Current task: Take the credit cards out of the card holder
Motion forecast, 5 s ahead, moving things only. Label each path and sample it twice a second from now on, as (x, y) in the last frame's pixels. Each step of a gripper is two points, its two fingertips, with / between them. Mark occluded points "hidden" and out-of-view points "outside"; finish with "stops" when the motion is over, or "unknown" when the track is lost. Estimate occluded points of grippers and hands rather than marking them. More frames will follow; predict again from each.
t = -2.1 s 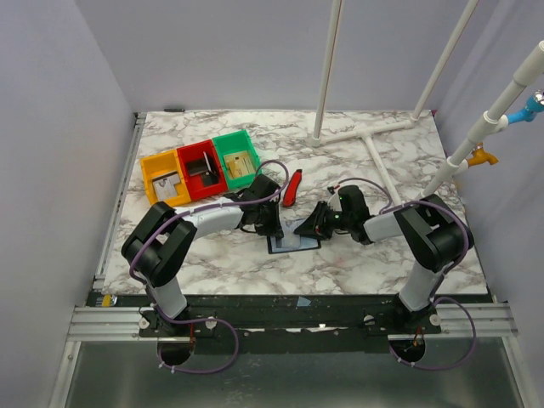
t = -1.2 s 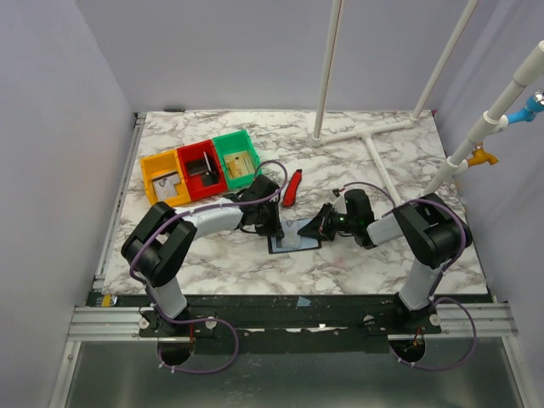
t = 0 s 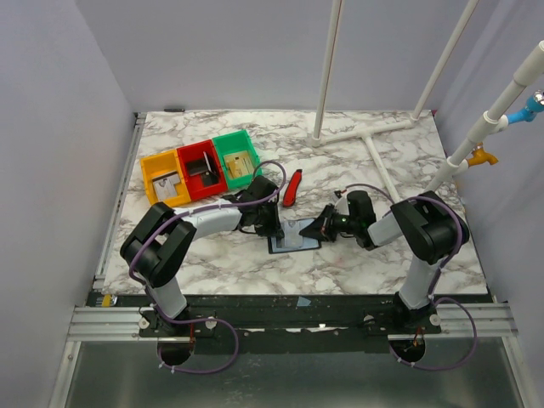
silver credit card: (293, 234) (298, 233) (302, 232) (304, 230) (303, 227) (299, 219) (298, 214) (300, 211) (301, 210) (299, 209) (276, 198)
robot's left gripper: (282, 234)/(282, 234) (281, 234)/(281, 234) (280, 233)/(280, 233) (277, 235)/(277, 235) (272, 226)/(289, 222) (279, 221)/(294, 217) (290, 217)/(296, 213) (294, 211)/(294, 211) (296, 210)/(296, 210) (295, 210)/(295, 210) (272, 198)/(272, 198)
robot's right gripper: (301, 233)/(301, 233) (305, 231)/(305, 231) (310, 229)/(310, 229) (312, 229)/(312, 229) (311, 226)/(311, 226) (308, 215)/(308, 215) (306, 211)/(306, 211) (307, 209)/(307, 209) (307, 210)/(308, 212) (305, 202)/(312, 213) (309, 201)/(322, 213)

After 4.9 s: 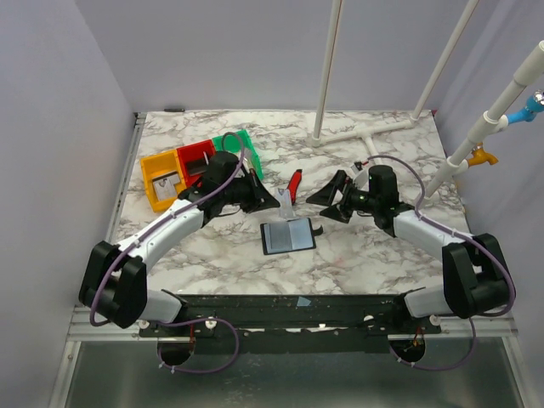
silver credit card: (285, 203) (239, 176) (195, 168) (181, 170) (168, 171) (166, 174) (168, 175) (170, 176) stops
robot's left gripper: (279, 203)/(279, 203) (235, 176)/(235, 176) (186, 166)/(186, 166) (158, 161)/(158, 161) (161, 164)/(161, 164) (171, 166)/(171, 166) (165, 166)/(174, 162) (161, 156)/(171, 151) (206, 182)/(216, 179) (264, 217)/(271, 215) (277, 226)/(277, 226)
robot's right gripper: (308, 200)/(320, 212) (310, 203)/(325, 214) (311, 204)/(326, 214) (312, 209)/(327, 219) (312, 210)/(328, 220) (312, 209)/(327, 219) (312, 209)/(327, 219) (312, 209)/(328, 219) (303, 215)/(321, 222) (296, 217)/(315, 223) (295, 218)/(316, 225)

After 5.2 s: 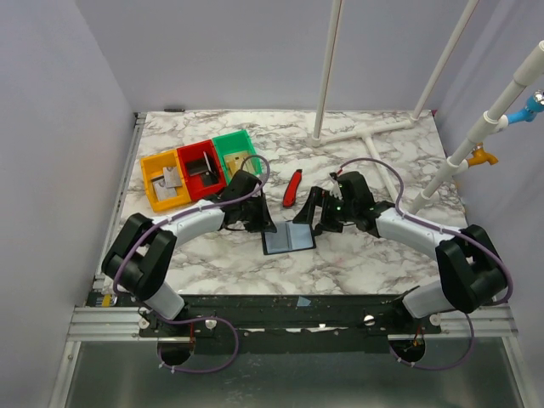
robot's left gripper: (276, 230)/(276, 230) (275, 236)/(275, 236) (274, 238)/(274, 238) (284, 237)/(284, 237) (286, 236)/(286, 236) (286, 236)/(286, 236) (285, 236)/(285, 236) (279, 234)/(279, 234) (282, 232)/(282, 232) (284, 232)/(284, 232) (290, 232)/(290, 232)
robot's right gripper: (294, 221)/(315, 227) (294, 222)/(314, 229) (292, 225)/(313, 231) (294, 225)/(311, 230) (292, 231)/(302, 233) (289, 232)/(295, 233) (293, 232)/(294, 233) (294, 233)/(294, 233) (293, 233)/(293, 233) (293, 232)/(298, 232) (298, 216)/(322, 219)

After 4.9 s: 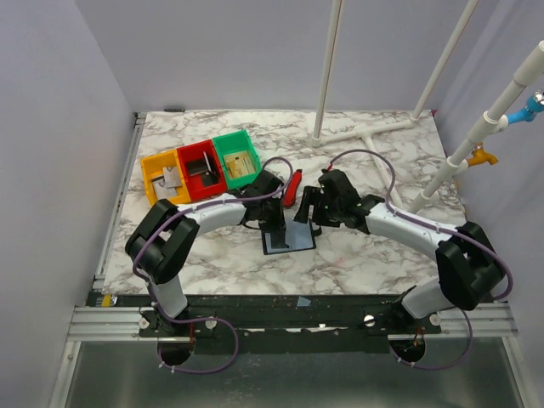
robot's left gripper: (287, 233)/(287, 233) (303, 226)/(303, 226) (302, 232)/(302, 232) (286, 221)/(286, 221) (272, 231)/(272, 231) (271, 233)/(271, 233) (271, 234)/(271, 234) (273, 233)/(273, 233) (278, 233)/(278, 233) stops
robot's right gripper: (296, 218)/(317, 221) (308, 207)/(335, 212) (310, 211)/(337, 215) (296, 218)/(322, 221) (282, 225)/(305, 229) (280, 225)/(302, 229) (279, 224)/(302, 229) (280, 228)/(300, 233) (284, 230)/(297, 234) (291, 232)/(298, 236) (293, 235)/(295, 237)

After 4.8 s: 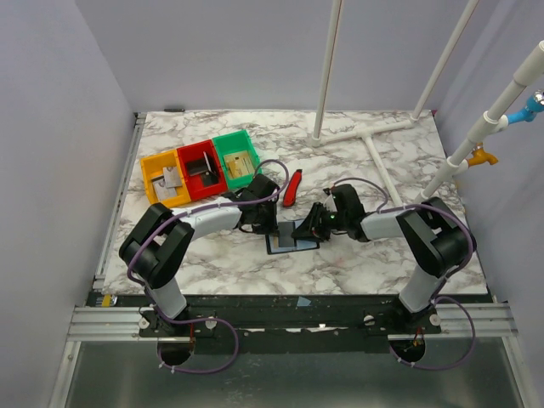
black credit card: (286, 235) (286, 235) (286, 235) (288, 235) (292, 234) (296, 234) (302, 232) (305, 231) (302, 224) (298, 216) (297, 212)
robot's left gripper: (278, 233)/(278, 233) (279, 233)/(279, 233) (279, 233)/(279, 233) (279, 234)/(279, 234) (278, 233)/(278, 233) (278, 233)/(278, 233) (277, 234)/(277, 234) (280, 227)/(280, 227) (277, 220)/(294, 216) (284, 219)/(298, 213) (293, 215)/(297, 213)
robot's right gripper: (293, 235)/(296, 237) (293, 236)/(294, 237) (294, 237)/(294, 237) (296, 237)/(296, 237) (298, 237)/(298, 237) (304, 235)/(304, 235) (310, 232)/(310, 232) (312, 230)/(312, 230) (310, 225)/(310, 225) (306, 215)/(306, 215) (304, 213)/(304, 213)

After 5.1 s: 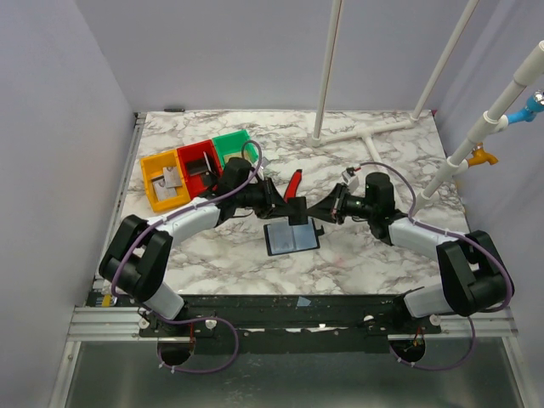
black credit card: (298, 211) (298, 212) (246, 174) (202, 166) (198, 163) stops
robot's left gripper: (294, 213)/(295, 212) (294, 211)/(294, 211) (245, 176)/(245, 176) (199, 162)/(199, 162) (195, 152)/(195, 152) (201, 157)/(201, 157) (204, 156)/(204, 156) (198, 158)/(210, 151) (200, 154)/(213, 148) (251, 206)/(253, 206) (275, 224)/(275, 224)
robot's right gripper: (305, 212)/(305, 212) (302, 201)/(313, 213) (307, 203)/(323, 214) (308, 206)/(325, 216) (309, 205)/(326, 215) (310, 206)/(327, 216) (310, 207)/(327, 217) (310, 207)/(327, 217) (310, 208)/(327, 217) stops

